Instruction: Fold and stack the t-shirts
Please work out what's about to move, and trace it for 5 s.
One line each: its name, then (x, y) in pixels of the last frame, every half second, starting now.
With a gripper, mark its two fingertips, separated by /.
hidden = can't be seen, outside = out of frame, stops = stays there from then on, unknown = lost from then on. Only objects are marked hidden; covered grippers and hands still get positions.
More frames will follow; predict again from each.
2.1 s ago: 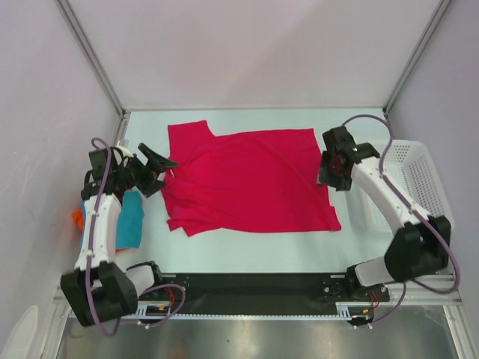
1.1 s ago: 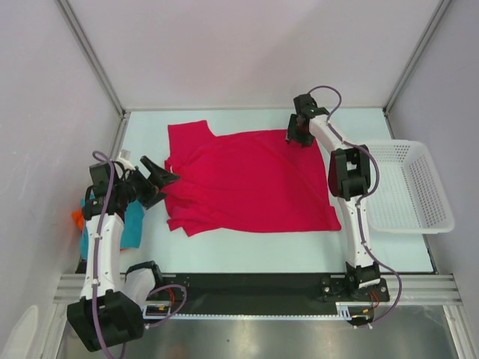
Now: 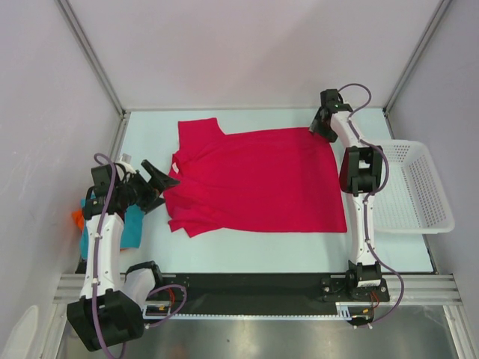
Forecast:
robot's left gripper: (165, 199)/(178, 182) (174, 205)/(189, 190) (189, 236)/(206, 223) (197, 225)/(222, 221) (185, 238)/(206, 225) (188, 246)/(205, 229) (185, 249)/(200, 230) (193, 239)/(198, 232) (195, 233)/(195, 233) (184, 238)/(193, 226) (185, 240)/(193, 229)
robot's right gripper: (315, 136)/(327, 141) (301, 115)/(317, 119) (302, 184)/(319, 187) (310, 194)/(328, 199) (312, 197)/(330, 201) (315, 202)/(333, 206) (316, 205)/(334, 209) (320, 206)/(338, 210) stops

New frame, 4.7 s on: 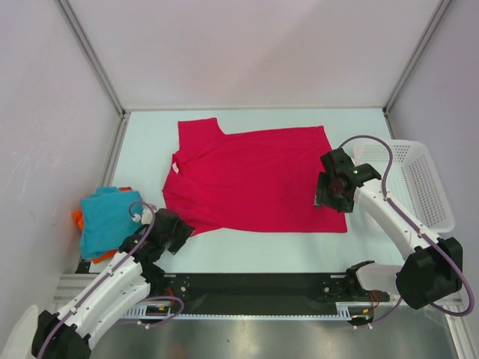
robot's left gripper: (183, 240)/(193, 229) (187, 237)/(195, 226) (191, 232)/(191, 232) (188, 223)/(188, 223) (189, 229)/(189, 229) (189, 222)/(189, 222) (183, 219)/(183, 219) stops
robot's right gripper: (319, 207)/(337, 210) (321, 211)/(339, 214) (323, 217)/(341, 220) (324, 216)/(343, 221) (323, 225)/(342, 231) (323, 221)/(338, 231) (323, 217)/(338, 228) (328, 225)/(342, 238) (332, 230)/(336, 234) (335, 231)/(335, 231) (338, 232)/(338, 232)

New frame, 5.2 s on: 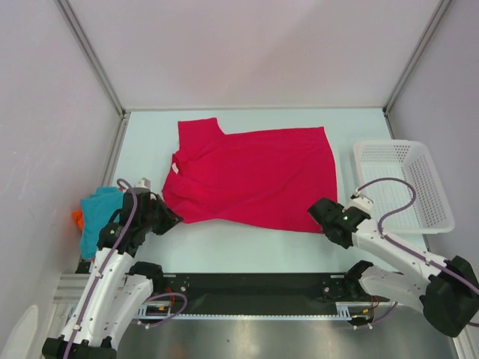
red t-shirt: (251, 177) (251, 177) (251, 177) (251, 178) (251, 179) (251, 177) (249, 172) (251, 168) stops
robot's left gripper: (181, 218)/(181, 218) (181, 219)/(181, 219) (180, 218)/(180, 218) (179, 218)/(179, 218) (178, 215)/(178, 215) (181, 209)/(181, 209) (188, 164)/(188, 164) (192, 159)/(192, 159) (187, 160)/(187, 160) (176, 176)/(193, 163) (167, 202)/(185, 188)
robot's right gripper: (332, 229)/(344, 237) (327, 229)/(340, 237) (327, 226)/(338, 233) (329, 227)/(329, 227) (335, 227)/(335, 227) (334, 220)/(334, 220) (340, 204)/(340, 204) (335, 190)/(335, 190) (331, 180)/(334, 182) (327, 178)/(334, 181) (325, 183)/(333, 186)

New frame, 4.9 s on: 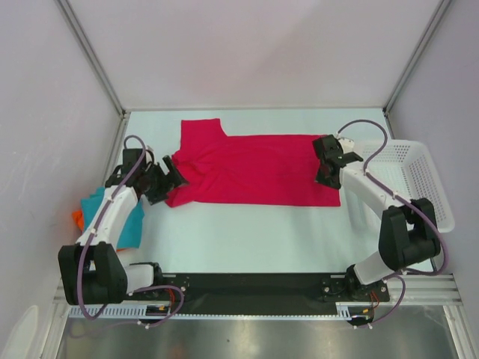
robot's left gripper: (168, 196)/(187, 183) (166, 209)/(183, 196) (168, 205)/(184, 193) (176, 199)/(187, 190) (185, 195)/(185, 195) (178, 192)/(178, 192) (174, 206)/(174, 206) (168, 206)/(168, 206) stops
robot's right gripper: (324, 182)/(332, 184) (331, 185)/(339, 188) (331, 187)/(340, 190) (330, 187)/(339, 190) (331, 188)/(339, 191) (330, 192)/(338, 195) (331, 193)/(339, 195) (329, 195)/(343, 200) (327, 201)/(340, 205) (331, 201)/(344, 205) (332, 198)/(343, 201)

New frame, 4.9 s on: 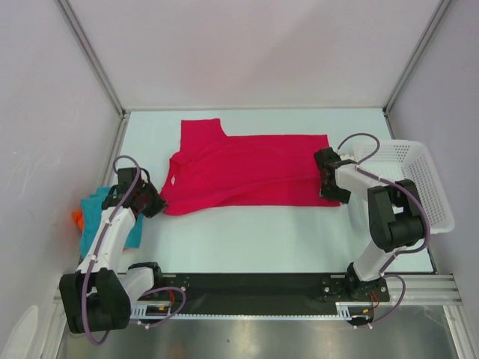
robot's left gripper: (166, 207)/(166, 207) (166, 206)/(166, 206) (164, 207)/(164, 207) (162, 207)/(163, 206) (154, 211)/(169, 198) (153, 166)/(168, 152) (175, 137)/(189, 124) (185, 138)/(198, 125) (179, 138)/(192, 123) (189, 136)/(193, 130) (202, 134)/(202, 133)
robot's right gripper: (331, 199)/(344, 202) (338, 199)/(338, 199) (350, 203)/(350, 203) (347, 206)/(352, 208) (345, 200)/(354, 203) (337, 171)/(346, 175) (326, 138)/(337, 144) (331, 141)/(341, 148) (328, 140)/(338, 147) (327, 140)/(337, 146) (331, 142)/(331, 142)

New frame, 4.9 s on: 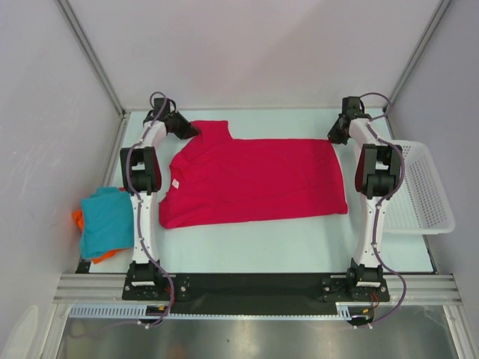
red t-shirt: (250, 178) (251, 177) (251, 177) (250, 182) (251, 191) stops
robot's left gripper: (200, 133)/(201, 133) (197, 134)/(198, 134) (193, 126)/(193, 126) (186, 139)/(186, 139) (184, 165)/(184, 165) (177, 170)/(188, 162) (172, 167)/(187, 156) (174, 172)/(189, 161) (172, 178)/(186, 168) (180, 182)/(180, 182) (173, 181)/(173, 181)
robot's right gripper: (331, 142)/(331, 142) (331, 143)/(331, 143) (335, 133)/(335, 133) (330, 155)/(330, 155) (336, 168)/(336, 168) (335, 165)/(346, 169) (333, 156)/(345, 160) (326, 161)/(339, 165) (326, 166)/(339, 170) (326, 169)/(340, 173) (324, 173)/(338, 176)

